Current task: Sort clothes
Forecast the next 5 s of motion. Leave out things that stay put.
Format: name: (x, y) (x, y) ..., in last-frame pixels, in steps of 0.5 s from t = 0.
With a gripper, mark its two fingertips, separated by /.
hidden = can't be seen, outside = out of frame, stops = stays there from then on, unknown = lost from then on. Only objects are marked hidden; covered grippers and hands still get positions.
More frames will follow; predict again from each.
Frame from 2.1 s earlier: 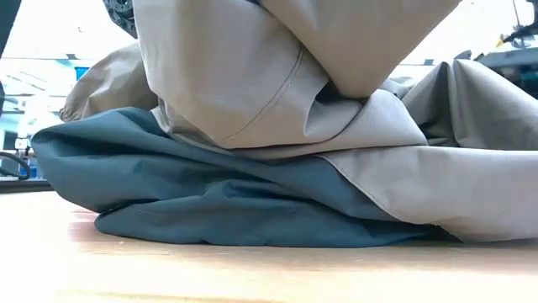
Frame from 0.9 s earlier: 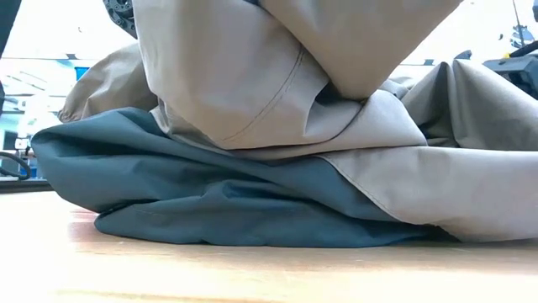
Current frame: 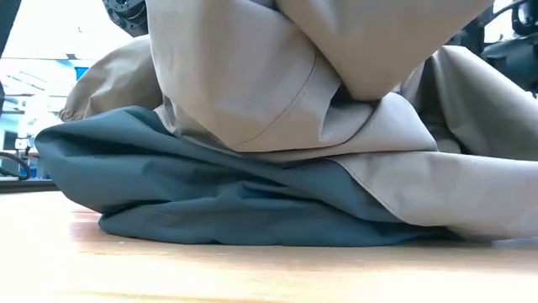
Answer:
beige and teal jacket: (296, 125) (296, 125) (293, 125) (284, 124) (272, 122) (256, 121) (240, 120) (202, 109) (165, 98) (133, 88) (134, 92)
left gripper: (225, 55)/(234, 51) (225, 55)/(234, 51) (219, 61)/(227, 57) (205, 60)/(214, 56) (198, 59)/(206, 55) outside outside outside outside outside outside
right gripper: (399, 88)/(403, 80) (395, 84)/(399, 77) (437, 126)/(442, 120) (424, 129)/(429, 123) (408, 120)/(413, 114) (389, 94)/(394, 88) (370, 67)/(375, 61) (323, 51)/(328, 45) (277, 34)/(281, 28) (235, 19)/(240, 13) (246, 32)/(250, 26)

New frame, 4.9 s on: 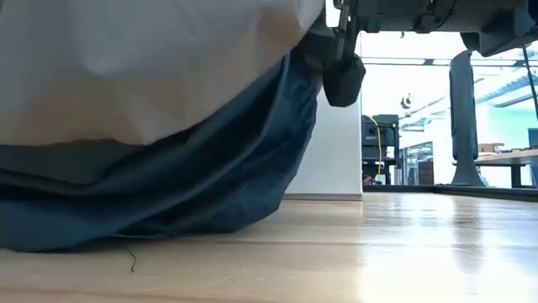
beige and teal jacket: (134, 93) (130, 88) (133, 85) (130, 79) (136, 83) (150, 94) (156, 93) (155, 92) (158, 82) (186, 58) (214, 35)
right gripper: (248, 35)/(252, 29) (238, 19)/(242, 13) (230, 11)/(234, 6) outside outside (248, 42)/(252, 36) (231, 38)/(235, 32) (215, 37)/(219, 31) (206, 40)/(210, 35) outside outside

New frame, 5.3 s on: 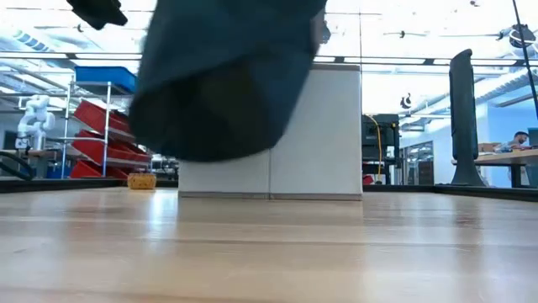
beige and teal jacket: (231, 21) (244, 4) (279, 21) (274, 43) (268, 69) (272, 87) (277, 98) (277, 91) (275, 85) stops
left gripper: (124, 23)/(127, 19) (136, 61)/(140, 57) (135, 69)/(139, 65) (135, 71)/(139, 66) (135, 71)/(140, 66) (135, 71)/(140, 66) (135, 71)/(140, 66) (135, 70)/(140, 66) (144, 29)/(148, 26) (195, 10)/(200, 7) (262, 26)/(267, 22)
right gripper: outside outside outside outside (283, 76)/(289, 76) (285, 88)/(291, 88) (287, 108)/(296, 108) (279, 85)/(304, 85) (280, 55)/(314, 55) (284, 47)/(316, 47) (286, 46)/(315, 46)

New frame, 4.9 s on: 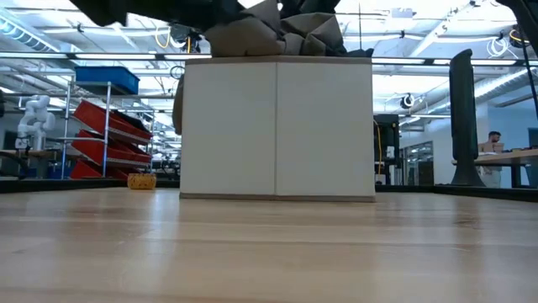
beige and teal jacket: (273, 84) (275, 92) (277, 94) (277, 95) (273, 99) (272, 102) (272, 104) (273, 105) (276, 104) (278, 102) (281, 102)
left gripper: (256, 20)/(261, 17) (278, 45)/(283, 42) (280, 58)/(285, 54) (274, 56)/(280, 52) (242, 41)/(249, 35) (219, 56)/(227, 50) (204, 91)/(211, 86) (201, 102)/(207, 97) (224, 73)/(230, 70) (247, 57)/(252, 54) (251, 63)/(257, 60)
right gripper: (286, 46)/(315, 46) (289, 40)/(309, 36) (290, 23)/(282, 3) (278, 32)/(274, 11) (274, 63)/(284, 56) (275, 84)/(289, 83) (278, 97)/(291, 97) (280, 105)/(292, 105) (281, 105)/(293, 105) (281, 95)/(292, 94) (275, 71)/(284, 69)

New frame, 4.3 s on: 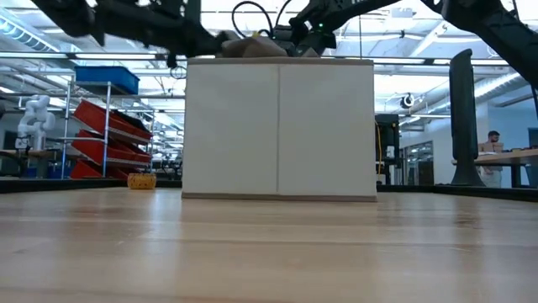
left gripper: (245, 55)/(250, 51) (249, 61)/(255, 57) (254, 67)/(260, 63) (259, 73)/(265, 69) (256, 78)/(262, 74) (244, 80)/(250, 77) (223, 63)/(229, 59) (206, 31)/(213, 23) (250, 39)/(256, 26) (274, 66)/(280, 58) (271, 68)/(277, 61)
right gripper: (283, 104)/(295, 104) (277, 81)/(287, 79) (272, 57)/(280, 53) (266, 33)/(272, 28) (272, 60)/(280, 58) (276, 84)/(285, 82) (281, 101)/(289, 100) (277, 118)/(286, 116) (276, 120)/(285, 118) (275, 101)/(283, 98) (274, 78)/(275, 69)

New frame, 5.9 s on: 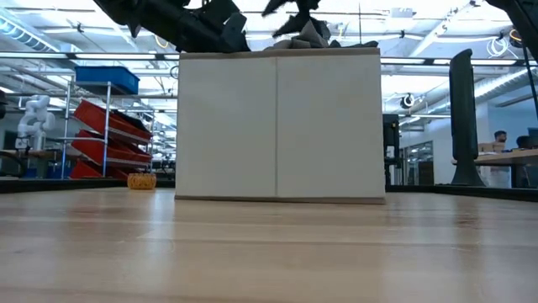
left gripper: (265, 72)/(272, 66) (265, 68)/(272, 62) (231, 14)/(237, 12) outside outside outside outside outside (141, 9)/(145, 6) (133, 21)/(129, 5) (136, 21)/(130, 6)
right gripper: (272, 36)/(261, 15) (315, 41)/(309, 27) (334, 65)/(326, 59) (313, 90)/(304, 86) (308, 90)/(300, 86) (312, 61)/(304, 57) outside outside outside outside outside

